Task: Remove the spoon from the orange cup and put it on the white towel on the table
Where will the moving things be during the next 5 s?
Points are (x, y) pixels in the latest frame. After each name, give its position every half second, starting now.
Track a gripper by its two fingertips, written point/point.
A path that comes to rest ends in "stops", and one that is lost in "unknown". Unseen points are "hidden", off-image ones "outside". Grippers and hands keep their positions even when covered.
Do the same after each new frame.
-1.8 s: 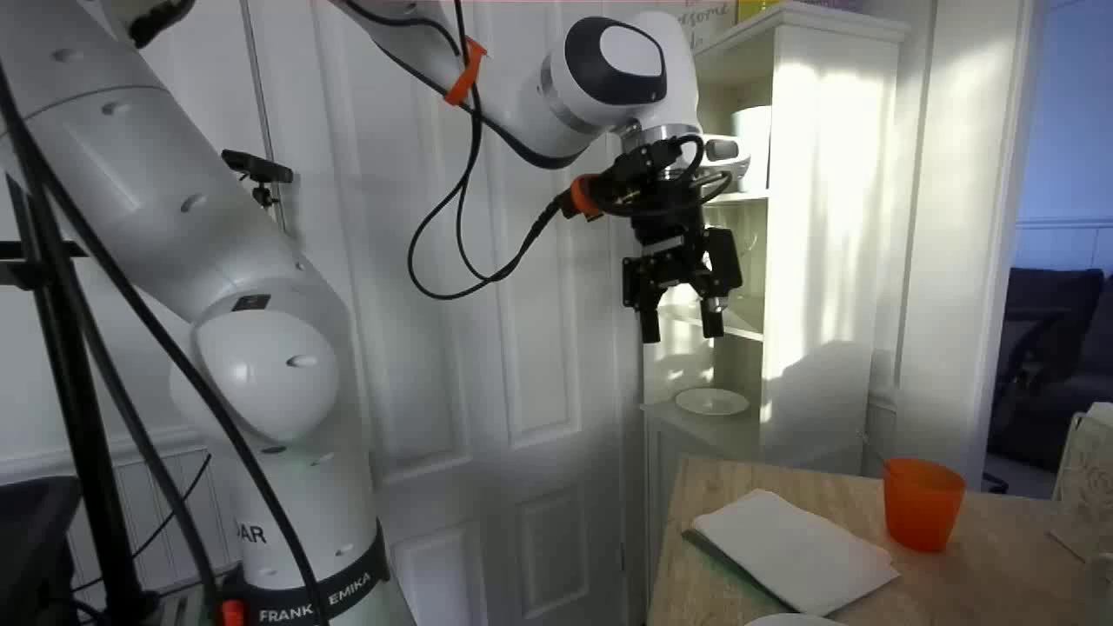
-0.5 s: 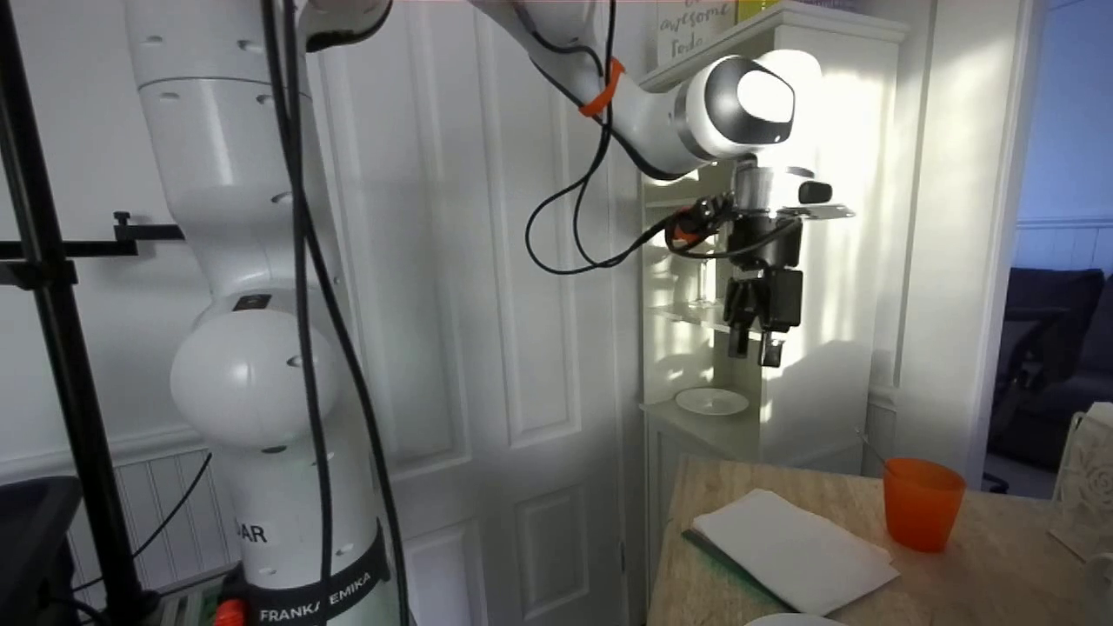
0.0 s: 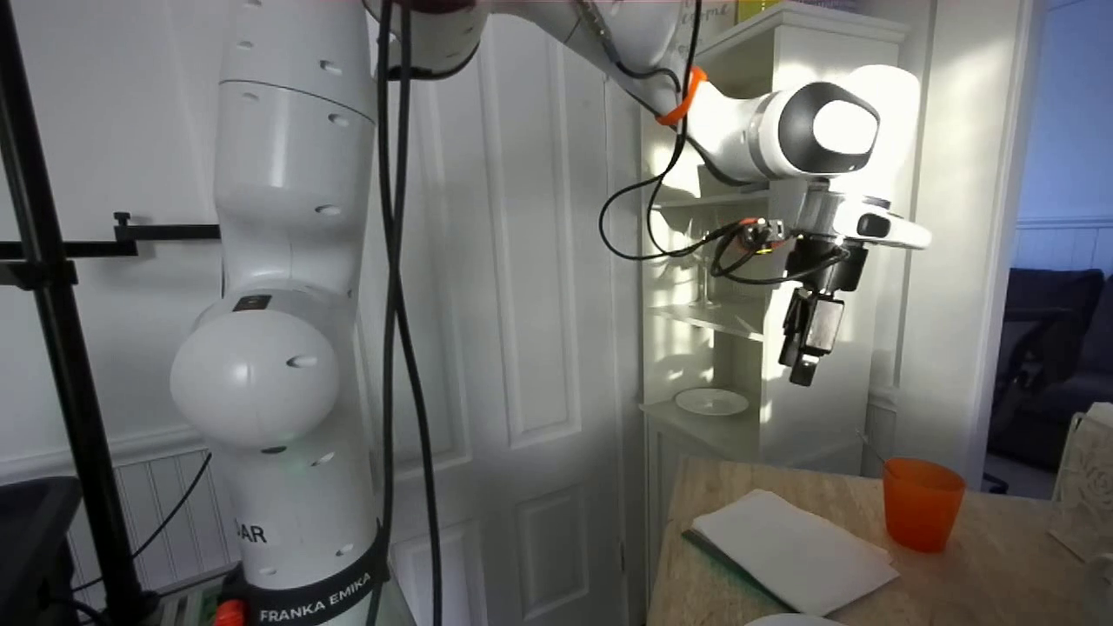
gripper: (799, 382)/(788, 366) (828, 391)/(825, 371) (826, 397)/(825, 377) (835, 421)/(838, 395) (853, 435)/(856, 407) (858, 454)/(861, 425) (863, 464)/(865, 440) (868, 459)/(869, 448) (871, 455)/(872, 447) (868, 454)/(869, 448) (873, 446)/(874, 443)

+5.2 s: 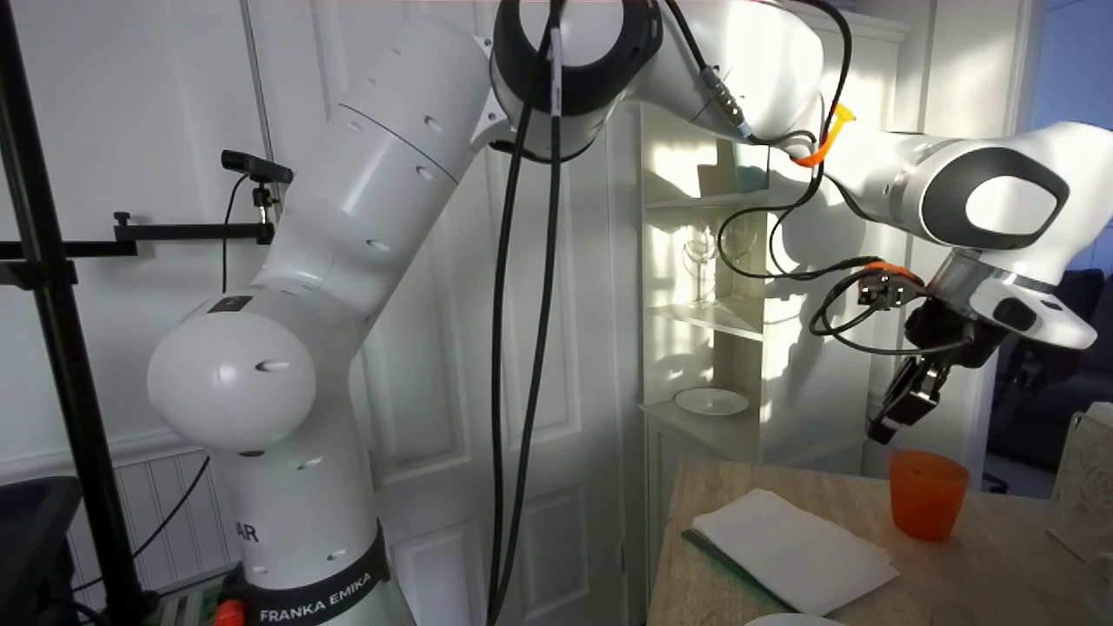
metal spoon: (908, 468) (906, 451) (901, 426) (894, 407) (876, 417) (835, 443) (806, 464) (811, 469) (816, 476) (812, 500) (795, 515)
gripper: (877, 441)/(878, 438) (876, 424)/(876, 422) (872, 396)/(873, 394) (862, 369)/(864, 367) (842, 383)/(845, 383) (792, 416)/(796, 416) (767, 430)/(771, 429) (766, 430)/(770, 428) (774, 445)/(778, 444) (767, 470)/(772, 469) (749, 481)/(754, 480)

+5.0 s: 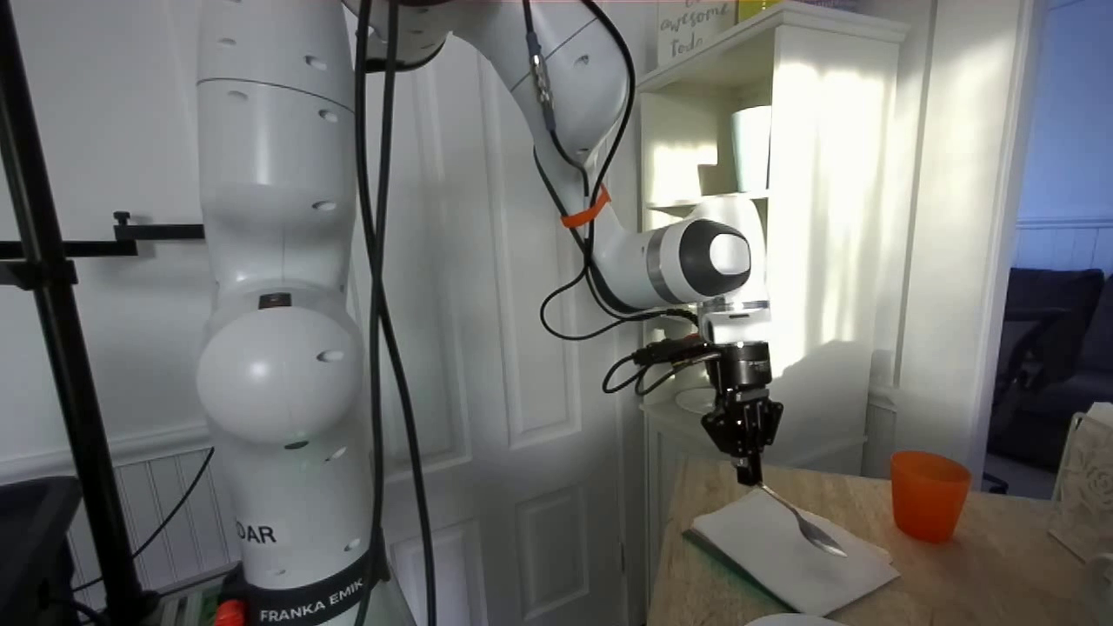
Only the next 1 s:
metal spoon: (795, 515) (791, 521) (781, 532)

